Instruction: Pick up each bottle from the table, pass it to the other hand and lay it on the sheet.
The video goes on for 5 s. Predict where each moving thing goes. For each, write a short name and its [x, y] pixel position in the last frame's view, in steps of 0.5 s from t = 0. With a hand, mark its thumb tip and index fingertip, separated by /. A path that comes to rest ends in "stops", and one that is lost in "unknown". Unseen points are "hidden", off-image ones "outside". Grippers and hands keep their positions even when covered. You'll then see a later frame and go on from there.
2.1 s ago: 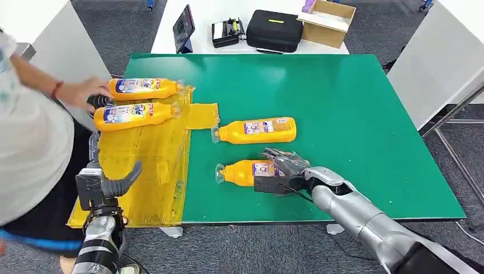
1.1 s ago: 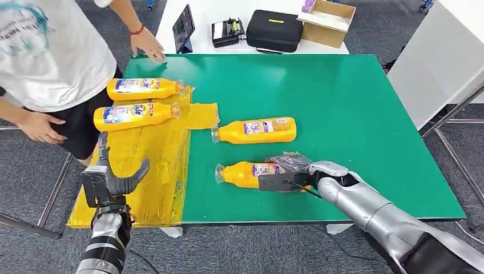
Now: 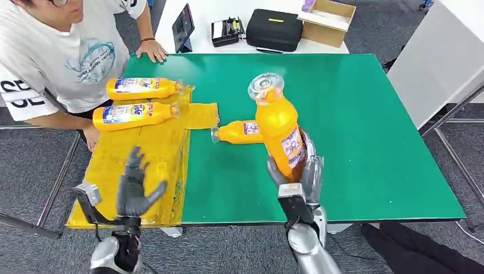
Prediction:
orange detergent bottle: [280, 134] [260, 150] [209, 177] [195, 186] [181, 195] [170, 199] [167, 199] [167, 197] [162, 188] [150, 170] [139, 151]
left robot hand: [164, 183]/[137, 148] [179, 196]/[158, 156] [188, 205]/[172, 160] [188, 206]/[175, 160] [188, 207]/[178, 160] [185, 208]/[177, 166] [183, 207]/[179, 174] [183, 204]/[176, 175] [178, 196]/[173, 166] [160, 179]/[163, 151] [143, 163]/[152, 135]
right robot hand: [271, 160]/[301, 131] [254, 177]/[280, 146] [216, 207]/[230, 170] [205, 215]/[216, 178] [194, 224]/[203, 186] [185, 226]/[190, 188] [181, 224]/[186, 187] [180, 224]/[188, 184] [186, 217]/[198, 171] [203, 199]/[212, 148] [219, 180]/[226, 124]
human hand on the right: [138, 57]/[154, 62] [129, 60]/[141, 67] [106, 68]/[111, 79] [110, 72]/[114, 81] [113, 76]/[116, 83] [113, 76]/[116, 83] outside outside outside outside outside

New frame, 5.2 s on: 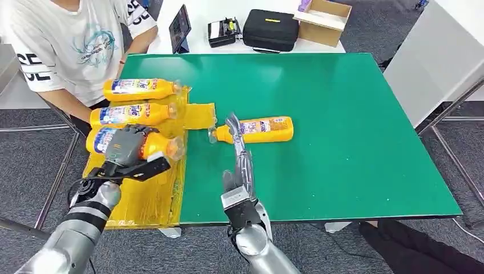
orange detergent bottle: [134, 144] [129, 165] [129, 167] [131, 169] [133, 170] [134, 171] [136, 159] [138, 138] [139, 130] [140, 126] [140, 126]
orange detergent bottle: [256, 131] [256, 131] [256, 131] [256, 149] [256, 168] [256, 179] stops
orange detergent bottle: [135, 115] [135, 115] [135, 115] [135, 115] [135, 115] [135, 115] [135, 115] [134, 114] [134, 110] [135, 106] [135, 105]
left robot hand: [136, 157]/[148, 129] [135, 177]/[147, 152] [134, 179]/[147, 153] [132, 166]/[130, 138] [130, 152]/[112, 124] [117, 146]/[77, 121] [105, 161]/[47, 142] [121, 180]/[68, 157] [131, 181]/[82, 156] [134, 180]/[86, 156] [136, 181]/[89, 157]
right robot hand: [226, 173]/[231, 115] [228, 176]/[229, 119] [228, 176]/[228, 120] [217, 180]/[215, 125] [207, 184]/[203, 131] [201, 183]/[206, 133] [219, 173]/[234, 132] [246, 172]/[250, 140] [247, 182]/[246, 151] [248, 182]/[248, 151] [252, 184]/[250, 153]
human hand on the left: outside [91, 38]/[101, 47] [162, 92]/[176, 82] [174, 109]/[189, 98] [186, 126]/[201, 114] [165, 142]/[173, 139] [119, 139]/[121, 151] [119, 115]/[124, 130] [121, 100]/[125, 119] [112, 111]/[112, 126] [101, 134]/[95, 147]

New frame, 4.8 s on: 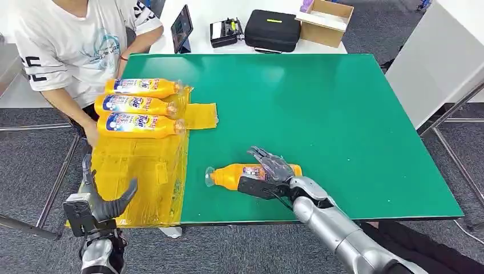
orange detergent bottle: [256, 178] [262, 176] [266, 175] [262, 169] [250, 144] [276, 136] [236, 163] [196, 189] [179, 197] [170, 198] [167, 195]
left robot hand: [135, 180]/[88, 156] [137, 182]/[92, 158] [139, 183]/[96, 160] [141, 185]/[99, 162] [146, 188]/[106, 164] [170, 189]/[140, 156] [181, 202]/[155, 169] [193, 216]/[169, 181] [190, 215]/[176, 175] [183, 208]/[179, 167] [179, 200]/[176, 170]
right robot hand: [249, 182]/[248, 151] [257, 187]/[254, 156] [263, 189]/[259, 159] [260, 185]/[260, 154] [249, 167]/[262, 134] [265, 160]/[295, 132] [235, 187]/[251, 154] [204, 214]/[208, 177] [191, 221]/[192, 183] [183, 223]/[185, 184] [177, 220]/[183, 181]

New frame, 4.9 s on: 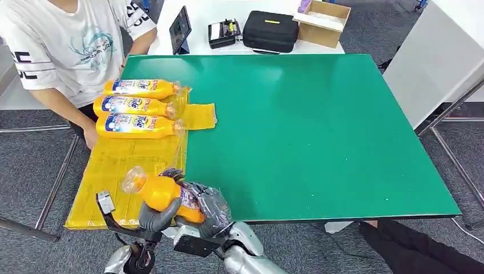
orange detergent bottle: [167, 196] [167, 193] [160, 179] [152, 165] [131, 153] [130, 143] [136, 153] [138, 171] [136, 177] stops
left robot hand: [178, 201]/[177, 170] [181, 198]/[173, 168] [172, 179]/[159, 154] [162, 160]/[144, 139] [141, 148]/[120, 128] [131, 153]/[130, 120] [141, 167]/[157, 136] [145, 185]/[165, 158] [144, 192]/[164, 165] [147, 195]/[165, 165] [152, 199]/[166, 164]
right robot hand: [178, 220]/[184, 182] [175, 220]/[180, 176] [176, 207]/[188, 159] [177, 195]/[196, 143] [182, 182]/[209, 132] [208, 160]/[259, 112] [241, 143]/[311, 99] [246, 142]/[313, 101] [235, 149]/[293, 109] [227, 154]/[280, 113] [221, 158]/[270, 116]
human hand on the left: [98, 137]/[93, 149] [112, 76]/[107, 90] [135, 64]/[138, 69] [157, 51]/[169, 48] [162, 48]/[175, 44] [162, 48]/[174, 43] [161, 48]/[173, 43] [161, 47]/[173, 41] [143, 15]/[157, 18] [145, 20]/[159, 22] [154, 36]/[167, 34]

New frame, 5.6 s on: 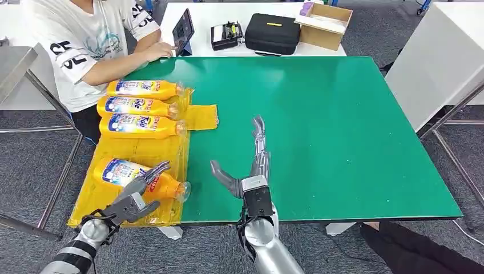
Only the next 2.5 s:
left robot hand: [157, 204]/[168, 163] [107, 148]/[66, 118] [123, 176]/[70, 148] [154, 200]/[105, 167] [167, 200]/[118, 166] [170, 200]/[120, 166]
right robot hand: [213, 163]/[257, 119] [213, 165]/[256, 120] [249, 171]/[301, 140] [268, 179]/[321, 152] [266, 181]/[318, 154] [263, 186]/[315, 157]
human hand on the left: [164, 55]/[176, 48] [163, 53]/[176, 45] [163, 53]/[177, 45] [162, 53]/[176, 46] [151, 54]/[162, 48] [121, 51]/[129, 54]

